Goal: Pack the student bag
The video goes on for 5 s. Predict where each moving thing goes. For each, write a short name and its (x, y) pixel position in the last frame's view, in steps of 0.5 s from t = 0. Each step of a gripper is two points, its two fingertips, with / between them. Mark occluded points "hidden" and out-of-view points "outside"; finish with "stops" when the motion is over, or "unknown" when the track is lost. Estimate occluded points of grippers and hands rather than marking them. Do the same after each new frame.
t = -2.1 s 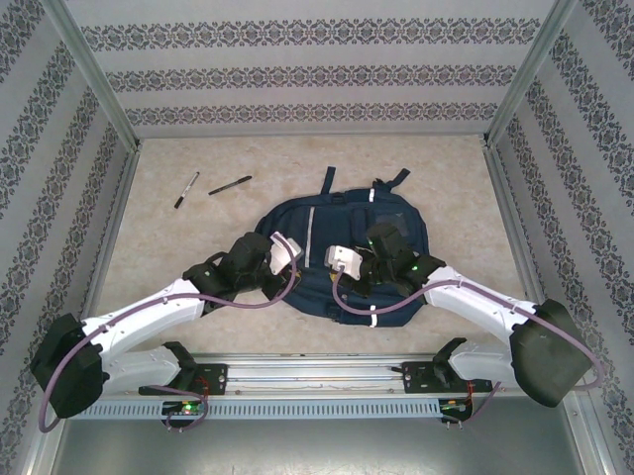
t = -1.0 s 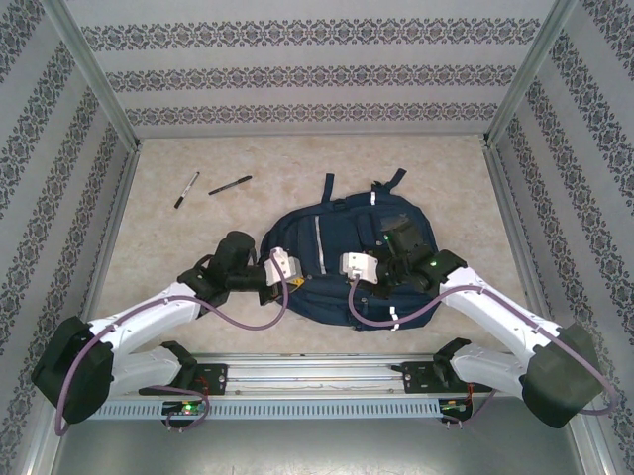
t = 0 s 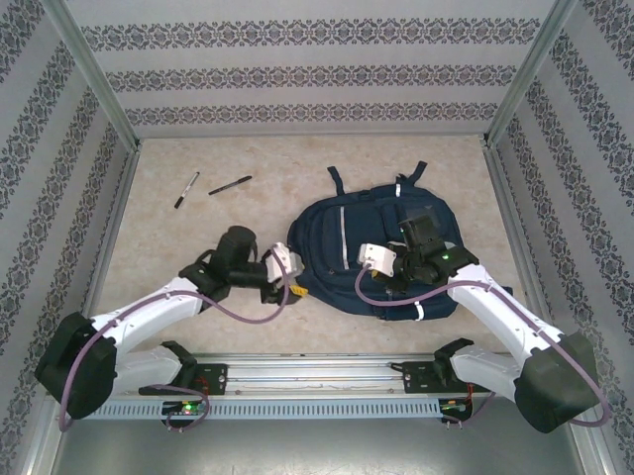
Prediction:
left gripper: (306, 294)/(306, 273) (315, 287)/(315, 275) (323, 281)/(324, 276) (326, 280)/(327, 275) (315, 282)/(317, 277) (313, 293)/(317, 281) (315, 307)/(321, 286) (323, 295)/(325, 289) (324, 293)/(326, 287) (315, 284)/(316, 279) (318, 283)/(319, 278)
right gripper: (372, 276)/(373, 269) (372, 278)/(373, 271) (371, 280)/(372, 273) (371, 283)/(372, 276) (366, 289)/(366, 282) (365, 293)/(365, 287) (367, 298)/(367, 291) (363, 297)/(363, 289) (346, 294)/(346, 279) (352, 304)/(352, 269) (353, 305)/(354, 270)

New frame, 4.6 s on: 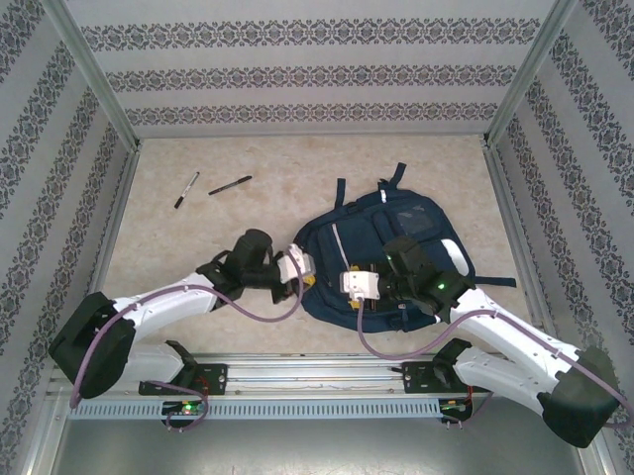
left gripper: (313, 282)/(314, 277) (319, 283)/(320, 278) (324, 285)/(325, 280) (330, 285)/(331, 281) (336, 283)/(337, 278) (342, 282)/(343, 277) (341, 284)/(342, 279) (338, 284)/(339, 279) (315, 262)/(316, 257) (312, 263)/(313, 258) (316, 269)/(317, 264)
right gripper: (353, 306)/(354, 267) (353, 305)/(354, 271) (354, 304)/(354, 274) (356, 302)/(354, 278) (357, 300)/(355, 278) (359, 300)/(358, 281) (356, 295)/(356, 282) (352, 292)/(354, 284) (361, 300)/(362, 286) (350, 296)/(352, 282) (333, 288)/(337, 276)

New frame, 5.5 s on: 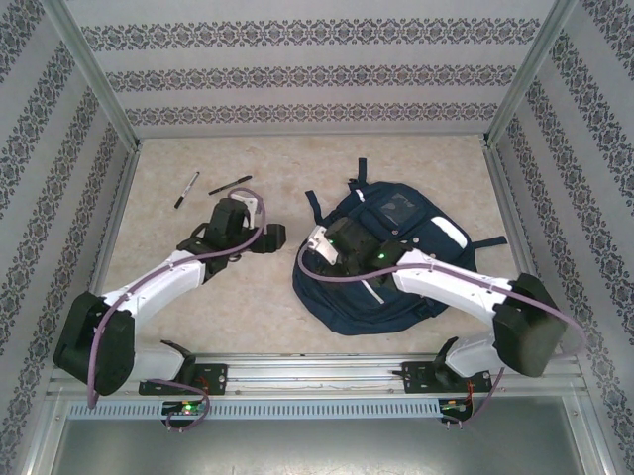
navy blue backpack: (385, 260) (385, 261) (383, 263) (383, 265) (383, 268) (383, 272) stops
left gripper: (284, 242)/(284, 232) (294, 253)/(295, 242) (315, 273)/(318, 262) (323, 284)/(328, 274) (317, 286)/(322, 275) (310, 288)/(317, 276) (307, 292)/(308, 271) (302, 288)/(301, 257) (304, 290)/(305, 258) (310, 300)/(314, 270) (316, 298)/(319, 283)
right gripper: (319, 270)/(320, 261) (326, 274)/(326, 267) (329, 266)/(332, 259) (331, 273)/(334, 266) (332, 281)/(335, 274) (333, 290)/(336, 283) (326, 298)/(328, 291) (323, 303)/(324, 290) (328, 306)/(329, 285) (337, 308)/(338, 281) (342, 309)/(344, 280)

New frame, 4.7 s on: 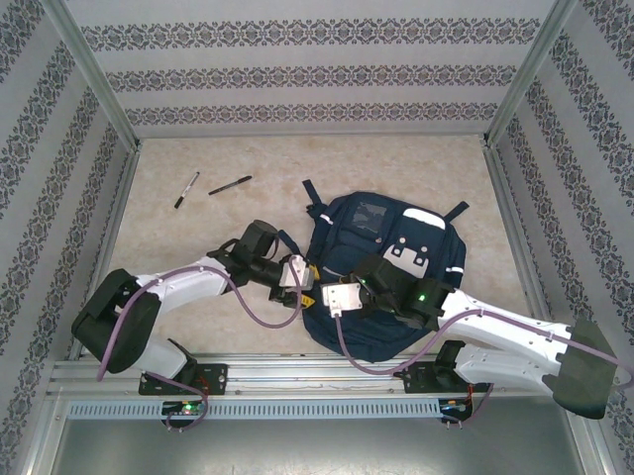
navy blue backpack: (382, 275) (383, 275) (381, 274) (377, 271) (372, 267) (373, 261) (371, 259) (368, 258) (368, 250) stops
black pen: (230, 185) (230, 185) hidden hidden hidden (230, 185) (231, 189) (235, 204) (289, 230) hidden hidden
left gripper: (312, 304)/(318, 275) (318, 295)/(320, 289) (307, 273)/(310, 265) (290, 235)/(293, 224) (272, 198)/(276, 184) (253, 188)/(256, 176) (237, 191)/(242, 185) (234, 207)/(239, 204) (290, 237)/(292, 230) (327, 240)/(328, 233) (306, 236)/(320, 218)
right gripper: (341, 309)/(342, 279) (343, 310)/(345, 281) (342, 302)/(342, 278) (339, 284)/(338, 268) (335, 266)/(334, 257) (342, 276)/(329, 250) (340, 271)/(323, 245) (336, 264)/(322, 239) (336, 239)/(327, 219) (338, 232)/(330, 213) (343, 232)/(334, 213)

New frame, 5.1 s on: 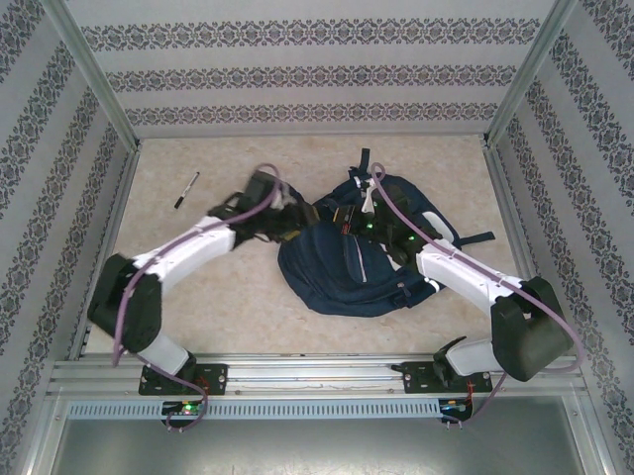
navy blue backpack: (368, 248) (368, 248) (368, 248) (368, 248) (368, 247) (369, 246) (365, 249) (355, 260) (345, 272) (328, 265) (314, 256)
white marker with black cap: (186, 190) (186, 190) (208, 202) (230, 214) (277, 217) (319, 237) hidden hidden hidden hidden hidden
left gripper: (299, 236)/(317, 215) (194, 186)/(206, 175) (213, 202)/(221, 193) (232, 217)/(237, 210) (278, 227)/(278, 220) (320, 247)/(326, 236) (314, 252)/(329, 239) (309, 261)/(318, 249) (303, 270)/(308, 259) (299, 279)/(305, 268) (299, 279)/(307, 269)
right gripper: (344, 233)/(335, 213) (344, 234)/(335, 214) (342, 232)/(333, 213) (341, 230)/(332, 211) (340, 226)/(330, 209) (346, 223)/(335, 205) (353, 230)/(344, 212) (364, 247)/(358, 231) (374, 264)/(373, 251) (365, 235)/(363, 222) (356, 214)/(354, 201)

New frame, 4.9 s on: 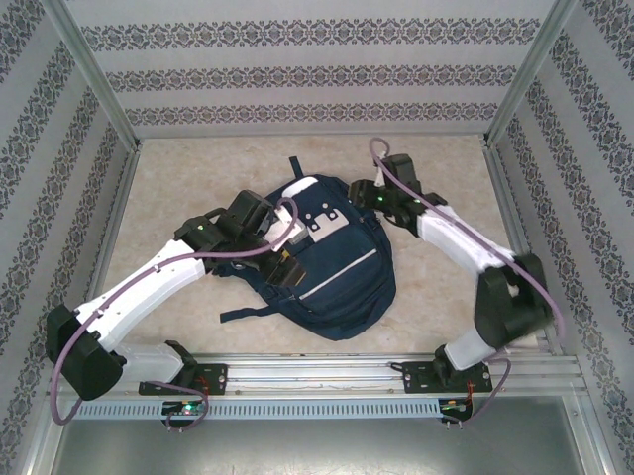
navy blue backpack: (314, 256) (314, 256) (301, 243) (290, 238) (290, 238) (290, 236) (292, 235) (296, 236) (296, 236) (289, 236) (279, 237)
left gripper: (296, 285)/(304, 274) (311, 256)/(317, 246) (290, 268)/(295, 257) (287, 270)/(293, 260) (301, 273)/(303, 267) (307, 271)/(309, 265) (313, 266)/(315, 260) (316, 256)/(319, 251) (311, 257)/(314, 251) (298, 257)/(301, 251) (282, 256)/(285, 250)
right gripper: (353, 203)/(351, 189) (370, 259)/(369, 248) (351, 228)/(350, 217) (343, 201)/(344, 187) (372, 237)/(372, 223) (352, 261)/(352, 247) (334, 280)/(334, 266) (322, 288)/(321, 273) (335, 283)/(333, 266) (350, 281)/(341, 263) (359, 283)/(344, 265)

